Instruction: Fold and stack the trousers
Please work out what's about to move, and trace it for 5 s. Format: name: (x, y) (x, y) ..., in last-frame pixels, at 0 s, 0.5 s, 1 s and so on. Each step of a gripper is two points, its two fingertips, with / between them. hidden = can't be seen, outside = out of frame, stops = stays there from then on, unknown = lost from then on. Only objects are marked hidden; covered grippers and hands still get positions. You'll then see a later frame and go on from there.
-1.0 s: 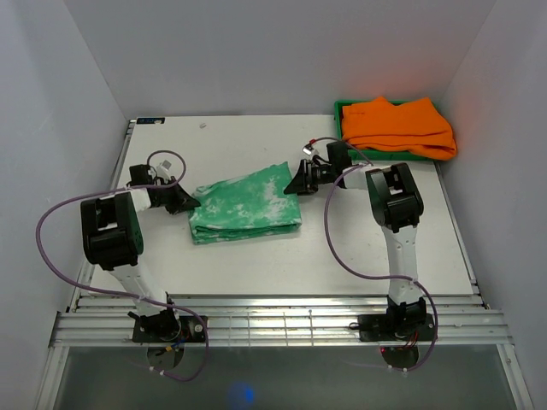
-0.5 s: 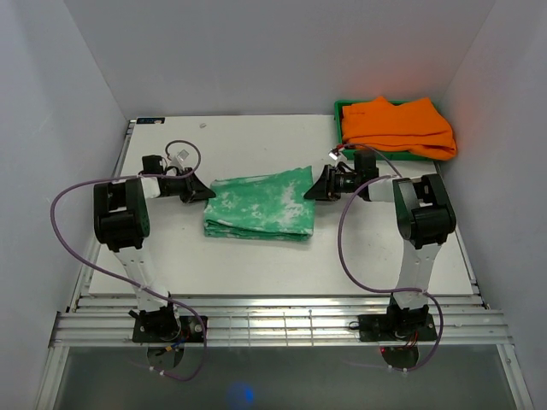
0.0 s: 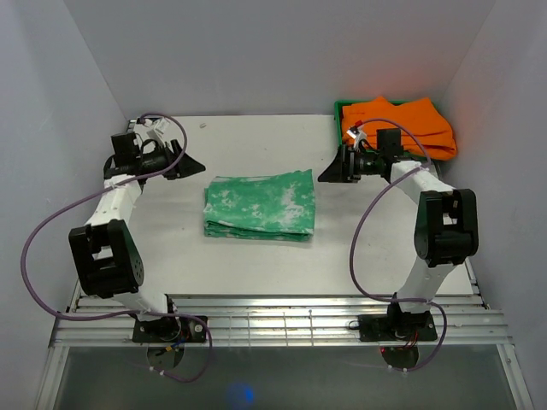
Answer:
green tie-dye trousers: (261, 207) (261, 207) (261, 208) (260, 208) (258, 206) (258, 205) (249, 195) (196, 165) (190, 163) (188, 159) (184, 153)
robot's left gripper: (198, 169)/(206, 168) (218, 226)/(221, 222) (215, 189)/(220, 186) (222, 189)/(226, 183) (224, 156)/(249, 157) (249, 216)/(275, 214) (219, 198)/(242, 191) (171, 169)/(189, 157) (170, 168)/(193, 167) (173, 154)/(190, 165) (169, 153)/(188, 153)
robot's right gripper: (317, 179)/(326, 180) (295, 224)/(302, 228) (291, 195)/(297, 195) (285, 189)/(292, 191) (321, 158)/(338, 146) (362, 189)/(386, 186) (362, 188)/(384, 186) (360, 188)/(382, 185) (359, 189)/(380, 184) stops

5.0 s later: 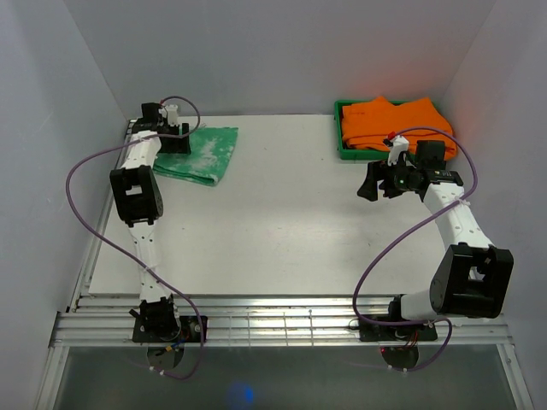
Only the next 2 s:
green tie-dye trousers: (185, 154) (168, 144) stops
robot's left gripper: (170, 153)/(189, 153) (151, 147)/(170, 143) (153, 146)/(172, 138) (146, 138)/(168, 134) (160, 201)/(184, 203)
robot's right gripper: (358, 192)/(378, 187) (358, 192)/(378, 187) (358, 193)/(378, 187) (381, 184)/(407, 174) (378, 223)/(403, 212)

